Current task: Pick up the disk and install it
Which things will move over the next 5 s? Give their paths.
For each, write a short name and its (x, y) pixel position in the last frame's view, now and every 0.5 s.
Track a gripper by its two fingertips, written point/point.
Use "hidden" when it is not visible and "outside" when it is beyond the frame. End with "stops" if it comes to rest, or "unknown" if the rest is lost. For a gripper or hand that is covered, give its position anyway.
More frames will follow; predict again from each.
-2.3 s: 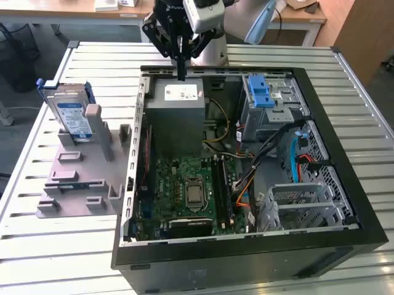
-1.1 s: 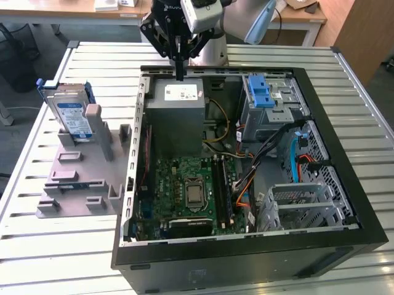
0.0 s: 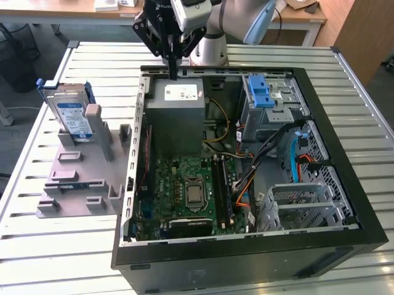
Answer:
gripper: (161, 106)/(161, 106) (159, 106)/(159, 106) (159, 106)/(159, 106) (156, 106)/(156, 106) (153, 106)/(152, 106) (150, 105)/(150, 105) (148, 105)/(148, 105) (146, 105)/(146, 105) (145, 106)/(145, 106) (143, 105)/(142, 105) (142, 105)/(142, 105)

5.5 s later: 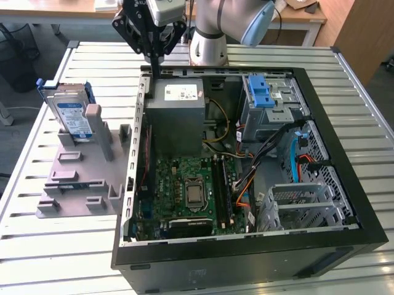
gripper: (142, 105)/(142, 105) (140, 105)/(140, 105) (138, 105)/(137, 105) (135, 103)/(135, 103) (133, 102)/(133, 102) (131, 101)/(130, 101) (127, 101)/(127, 101) (123, 100)/(123, 100) (120, 100)/(119, 100) stops

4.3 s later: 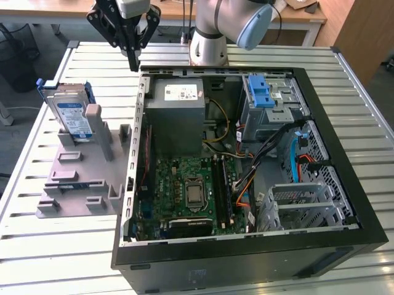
gripper: (118, 100)/(117, 100) (118, 100)/(117, 100) (118, 100)/(117, 100) (115, 100)/(115, 100) (113, 100)/(112, 100) (110, 100)/(110, 100) (108, 100)/(108, 100) (107, 100)/(106, 100) (105, 101)/(105, 101) (103, 101)/(103, 101) (101, 101)/(101, 101)

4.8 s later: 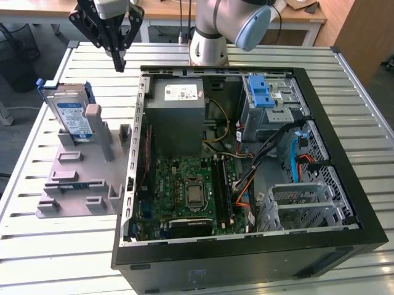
gripper: (102, 101)/(101, 101) (100, 101)/(99, 101) (97, 101)/(96, 101) (93, 101)/(92, 101) (89, 101)/(89, 101) (86, 101)/(85, 101) (82, 101)/(82, 101) (79, 101)/(79, 101) (75, 101)/(74, 101) (71, 101)/(71, 101) (71, 101)/(70, 101)

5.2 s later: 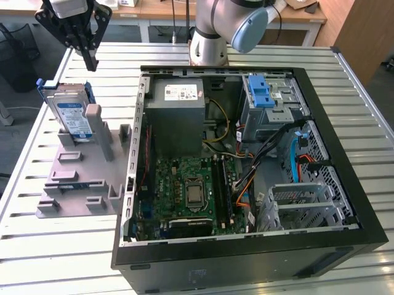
gripper: (71, 101)/(70, 101) (69, 100)/(68, 100) (65, 100)/(65, 100) (62, 100)/(62, 100) (58, 100)/(58, 100) (55, 100)/(55, 100) (53, 100)/(53, 100) (53, 100)/(52, 100) (52, 100)/(52, 100) (51, 100)/(51, 100) (49, 100)/(48, 100)

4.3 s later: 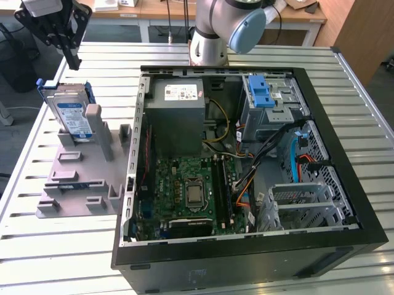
gripper: (52, 100)/(51, 100) (50, 100)/(49, 100) (47, 100)/(47, 100) (46, 99)/(45, 99) (43, 99)/(43, 99) (41, 99)/(41, 99) (39, 98)/(39, 98) (36, 98)/(35, 98) (29, 97)/(29, 97) (23, 98)/(23, 98) (17, 98)/(17, 98)

